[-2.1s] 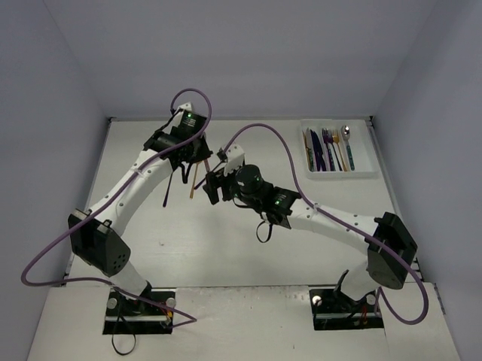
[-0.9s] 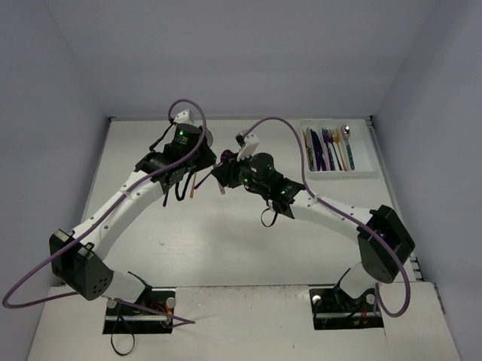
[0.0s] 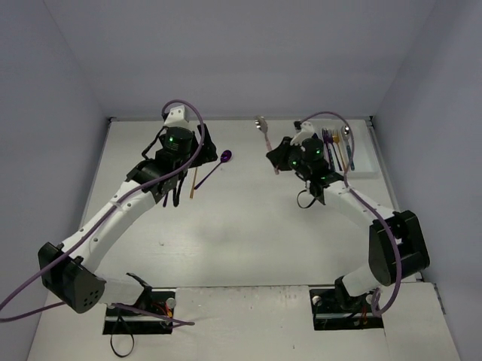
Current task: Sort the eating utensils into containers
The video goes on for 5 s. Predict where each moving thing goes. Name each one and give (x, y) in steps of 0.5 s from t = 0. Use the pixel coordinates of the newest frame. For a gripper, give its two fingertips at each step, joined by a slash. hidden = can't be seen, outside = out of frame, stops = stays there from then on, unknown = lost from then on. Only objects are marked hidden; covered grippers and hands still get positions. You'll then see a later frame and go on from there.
silver spoon with pink handle: (267, 143) (351, 134) (354, 144) stops
dark purple spoon: (170, 180) (170, 180) (170, 180) (170, 180) (170, 180) (170, 180) (170, 180) (168, 180) (174, 175) (199, 155) (213, 163)
robot's left gripper: (189, 151)/(212, 146) (142, 163)/(167, 159) (147, 169)/(171, 168) (150, 171)/(172, 168) (150, 172)/(172, 170) (152, 179)/(174, 178) (161, 184)/(174, 183) (167, 175)/(171, 175) (171, 174)/(173, 174) (196, 144)/(197, 143) (211, 155)/(213, 154)
robot's right gripper: (269, 154)/(271, 154) (351, 141)/(354, 142) (352, 153)/(354, 154) (352, 154)/(355, 155) (353, 151)/(363, 155) (346, 124)/(363, 129) (302, 147)/(321, 150) (290, 168)/(309, 169) (263, 180)/(282, 176) (216, 182)/(234, 175) (207, 179)/(223, 173)

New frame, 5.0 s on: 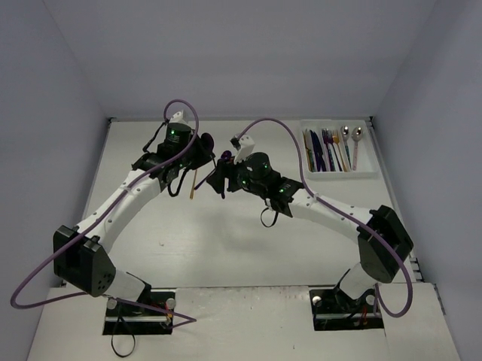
dark purple spoon: (214, 164) (216, 163) (258, 155) (311, 147) (357, 140) (358, 148) stops
gold spoon: (196, 173) (196, 173) (196, 173) (196, 173) (196, 173) (196, 173) (196, 173) (196, 173) (196, 173) (194, 173) (198, 154)
robot's left gripper: (212, 155)/(213, 154) (214, 154)/(216, 153) (198, 157)/(218, 151) (154, 171)/(176, 166) (157, 175)/(178, 173) (158, 177)/(179, 175) (171, 175)/(190, 173) (180, 170)/(198, 169) (184, 169)/(199, 169) (196, 168)/(197, 168) (197, 149)/(199, 149)
robot's right gripper: (207, 179)/(222, 173) (217, 175)/(219, 174) (245, 168)/(246, 167) (332, 146)/(334, 146) (354, 150)/(356, 150) (351, 149)/(361, 152) (349, 120)/(368, 124) (330, 142)/(354, 150) (321, 154)/(345, 162) (319, 156)/(342, 164) (253, 171)/(276, 166)

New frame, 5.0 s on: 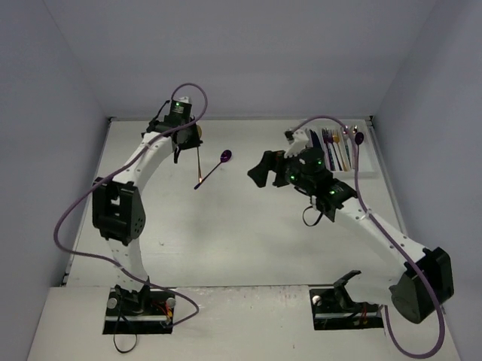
gold spoon: (198, 153) (213, 152) (223, 154) (237, 151) (306, 136) (343, 134) (347, 142) (349, 146) stops
robot's left gripper: (198, 146)/(200, 145) (222, 143)/(223, 143) (224, 143)/(225, 142) (210, 151)/(229, 145) (153, 165)/(183, 162) (145, 186)/(174, 184) (144, 187)/(173, 185) (146, 187)/(175, 186) (157, 185)/(184, 184) (186, 164)/(210, 172) (206, 162)/(224, 171)
robot's right gripper: (248, 172)/(271, 167) (212, 176)/(233, 168) (222, 168)/(224, 168) (234, 167)/(236, 167) (312, 151)/(314, 152) (346, 146)/(347, 147) (355, 151)/(356, 151) (347, 151)/(366, 154) (357, 120)/(385, 129) (329, 157)/(356, 165) (312, 172)/(338, 176)

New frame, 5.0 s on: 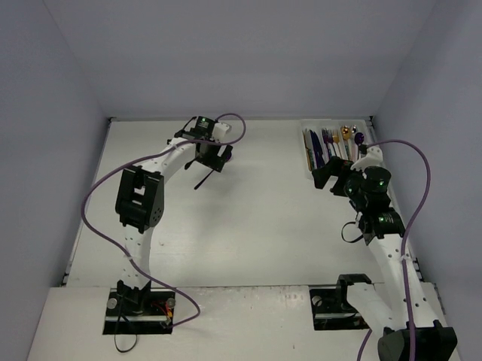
shiny purple spoon: (215, 168) (219, 168) (223, 169) (228, 170) (239, 147) (246, 151) (259, 150) (277, 147) (325, 133) (348, 139) (347, 141)
robot's left gripper: (204, 161)/(222, 171) (217, 169)/(228, 175) (224, 170)/(225, 170) (229, 170)/(231, 170) (240, 145)/(241, 144) (247, 151)/(249, 150) (248, 152)/(250, 151) (217, 152)/(244, 152) (148, 173)/(179, 171) (146, 185)/(176, 186) (145, 186)/(175, 186)
robot's right gripper: (313, 171)/(339, 176) (310, 175)/(335, 178) (306, 178)/(332, 180) (264, 184)/(286, 179) (237, 181)/(257, 176) (238, 173)/(248, 172) (245, 172)/(247, 171) (275, 164)/(276, 164) (334, 144)/(336, 144) (346, 153)/(348, 153) (346, 154)/(348, 154)

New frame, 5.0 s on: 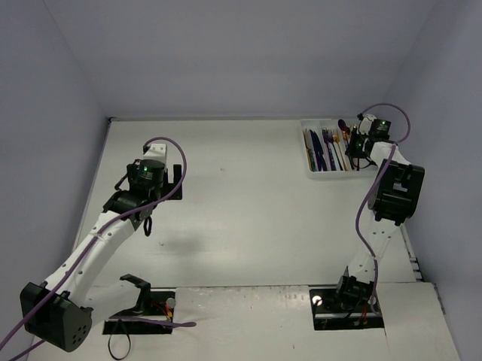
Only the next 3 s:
robot's left gripper: (145, 186)/(175, 186) (145, 186)/(175, 186) (146, 186)/(176, 186) (146, 186)/(176, 187) (145, 186)/(175, 186) (139, 184)/(170, 183) (132, 185)/(164, 183)
robot's right gripper: (346, 154)/(348, 154) (347, 151)/(349, 151) (355, 147)/(356, 147) (352, 155)/(356, 155) (355, 143)/(375, 146) (370, 127)/(400, 135) (339, 164)/(371, 171)

